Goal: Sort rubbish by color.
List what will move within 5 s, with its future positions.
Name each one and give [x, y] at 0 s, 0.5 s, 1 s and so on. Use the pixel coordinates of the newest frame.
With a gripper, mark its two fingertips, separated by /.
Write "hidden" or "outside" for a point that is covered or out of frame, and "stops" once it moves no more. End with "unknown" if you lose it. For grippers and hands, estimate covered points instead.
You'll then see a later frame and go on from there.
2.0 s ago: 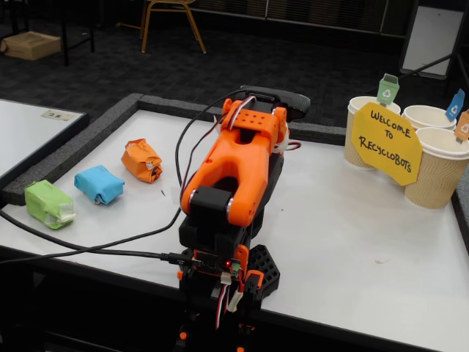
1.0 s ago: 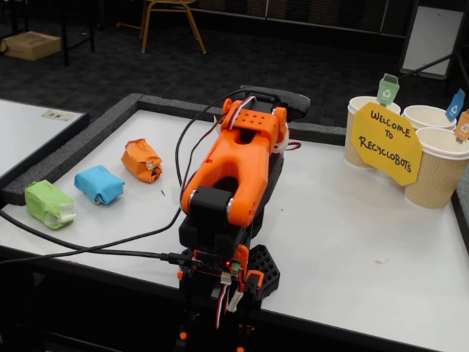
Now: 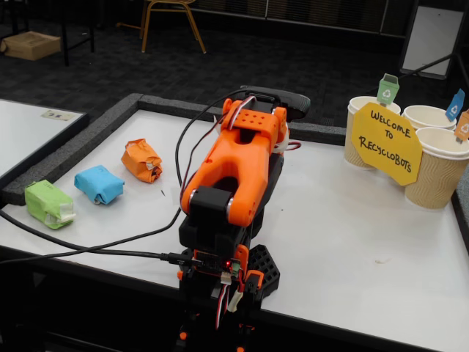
gripper: [267, 187]/[270, 180] [267, 187]/[270, 180] [267, 187]/[270, 180] [267, 187]/[270, 180] [267, 187]/[270, 180] [267, 187]/[270, 180] [267, 187]/[270, 180] [270, 185]/[273, 178] [281, 185]/[284, 177] [272, 185]/[276, 176] [238, 142]/[239, 130]

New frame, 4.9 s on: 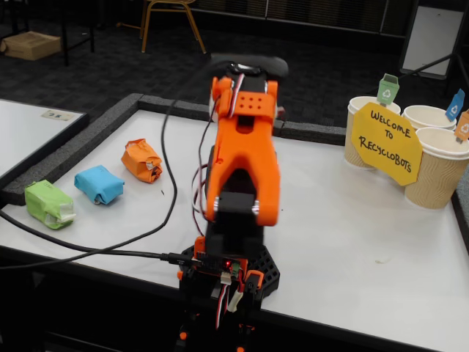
gripper: [245, 151]/[246, 140] [220, 131]/[219, 119] [199, 124]/[195, 113] [187, 139]/[183, 131] [128, 147]/[117, 140] [101, 133]/[96, 123] [97, 123]/[102, 107] [98, 131]/[116, 123] [109, 145]/[129, 137] [122, 156]/[142, 148] [123, 170]/[142, 162]

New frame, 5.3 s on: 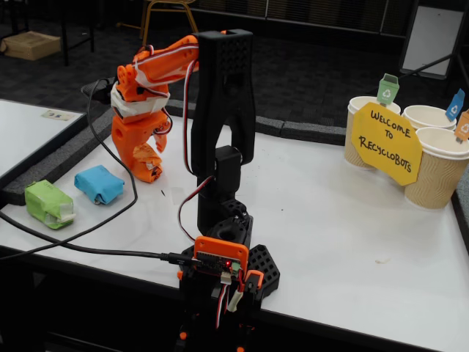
orange paper packet: [141, 160] [142, 161] [143, 156] [148, 137] [164, 99] [217, 87] [270, 75] [306, 79] [331, 93] [352, 104] [371, 94]
gripper: [130, 173]/[149, 165] [137, 178]/[142, 176] [140, 177]/[144, 175] [146, 161]/[148, 158] [165, 116]/[167, 113] [228, 88]/[230, 83] [272, 76]/[275, 70] [308, 95]/[311, 89] [342, 112]/[345, 107] [349, 119]/[353, 113] [366, 99]/[369, 94]

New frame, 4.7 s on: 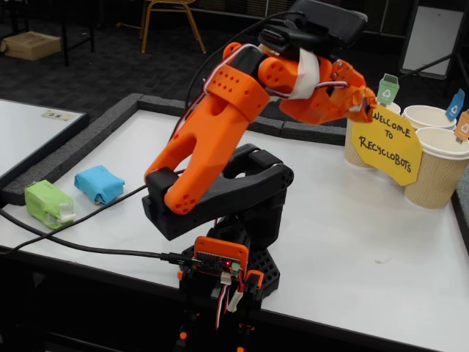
orange paper packet: [355, 102] [387, 88] [437, 75] [448, 94] [456, 112] [455, 127] [454, 142] [453, 153] hidden hidden hidden
gripper: [353, 113]/[357, 107] [386, 102]/[390, 96] [434, 87]/[438, 82] [447, 105]/[451, 100] [453, 111]/[457, 106] [454, 113]/[459, 107] [455, 113]/[464, 102] [453, 113]/[463, 102] [423, 107]/[424, 106] [350, 52]/[350, 52] [280, 63]/[280, 63]

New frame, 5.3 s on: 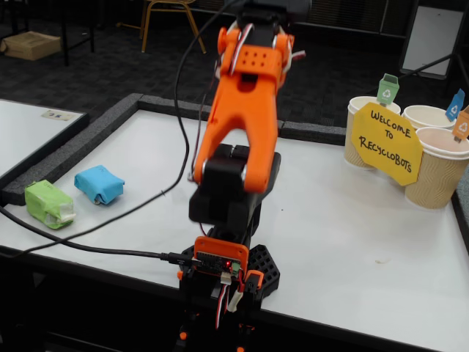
gripper: [271, 88]/[271, 88] [235, 98]/[235, 98] [184, 130]/[184, 130] [152, 146]/[152, 146] [110, 170]/[110, 170] [63, 141]/[63, 141] [94, 147]/[96, 145] [94, 170]/[100, 163] [75, 168]/[85, 159] [77, 174]/[88, 166] [91, 179]/[104, 171]

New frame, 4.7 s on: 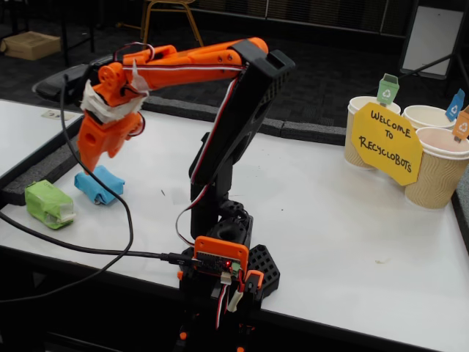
blue paper packet: [99, 184] [99, 184] [99, 186] [101, 174] [102, 163] [112, 132] [149, 89] [223, 78] [290, 87] [321, 102] [331, 108]
gripper: [90, 177]/[102, 170] [87, 181]/[101, 172] [89, 194]/[101, 186] [89, 199]/[94, 194] [105, 186]/[108, 184] [111, 145]/[114, 142] [146, 92]/[148, 87] [226, 86]/[229, 81] [295, 101]/[298, 95] [319, 112]/[322, 107] [329, 118]/[333, 113]

